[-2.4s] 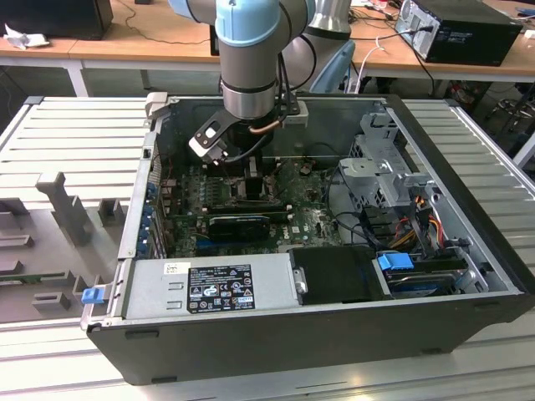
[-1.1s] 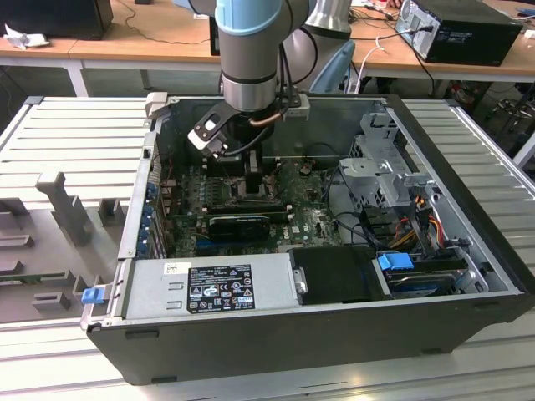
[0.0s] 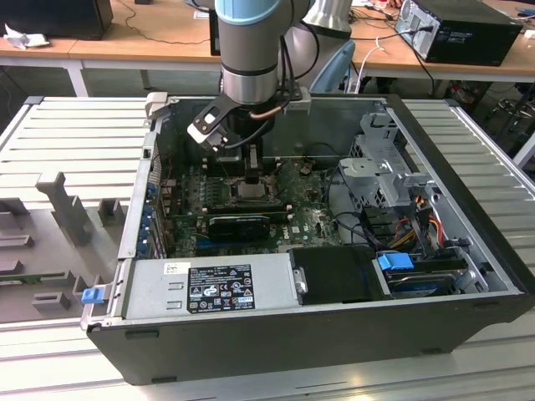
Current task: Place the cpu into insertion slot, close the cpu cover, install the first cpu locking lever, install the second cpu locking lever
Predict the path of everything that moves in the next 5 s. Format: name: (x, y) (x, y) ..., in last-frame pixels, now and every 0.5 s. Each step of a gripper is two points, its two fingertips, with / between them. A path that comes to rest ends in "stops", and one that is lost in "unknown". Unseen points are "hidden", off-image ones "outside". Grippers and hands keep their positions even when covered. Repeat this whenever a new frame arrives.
gripper: (252, 185)/(252, 184) (253, 183)/(253, 183) (254, 181)/(254, 180) (259, 180)/(259, 180) (260, 177)/(260, 177) (262, 175)/(262, 175) (262, 173)/(262, 173) (264, 173)/(264, 173) (264, 170)/(264, 170) (268, 170)/(268, 170) (272, 170)/(272, 169)

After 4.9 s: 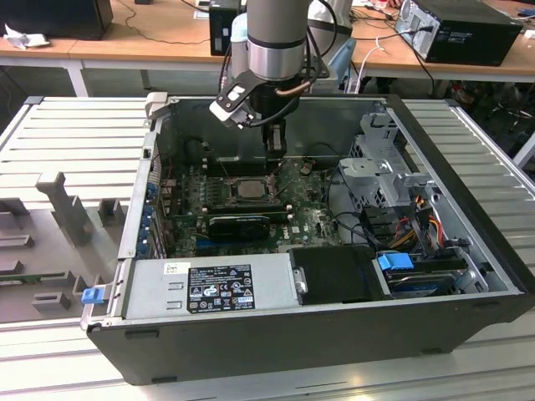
gripper: (271, 170)/(271, 170) (272, 168)/(272, 168) (274, 168)/(274, 168) (276, 168)/(276, 168) (280, 168)/(280, 168) (282, 168)/(282, 168) (284, 168)/(284, 167) (287, 168)/(287, 167) (289, 168)/(289, 167) (292, 167)/(292, 167) (294, 167)/(294, 167)

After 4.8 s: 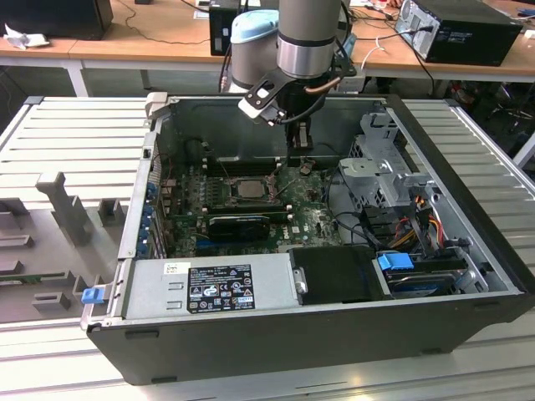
gripper: (293, 167)/(293, 167) (295, 167)/(295, 167) (296, 166)/(296, 165) (303, 165)/(303, 165) (309, 165)/(309, 165) (310, 166)/(310, 165) (309, 168)/(309, 168) (309, 169)/(308, 169) (306, 170)/(306, 170) (304, 172)/(304, 172) (301, 172)/(301, 172)

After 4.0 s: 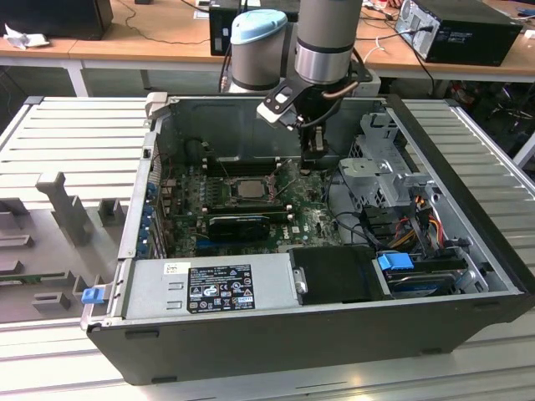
gripper: (306, 170)/(306, 170) (304, 172)/(304, 172) (301, 172)/(301, 172) (297, 172)/(297, 172) (295, 173)/(295, 172) (293, 173)/(293, 172) (292, 173)/(292, 172) stops

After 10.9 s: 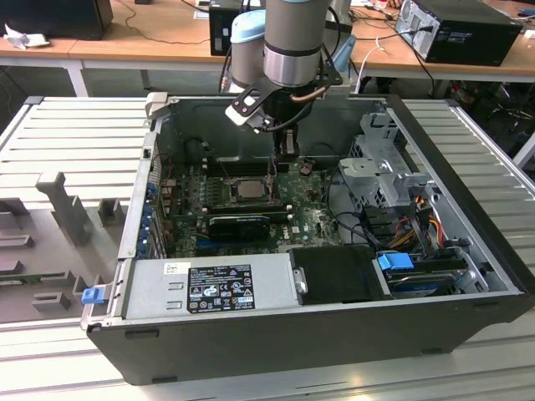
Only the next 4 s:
metal cpu socket cover: (271, 175) (265, 179) (260, 183) (254, 187) stops

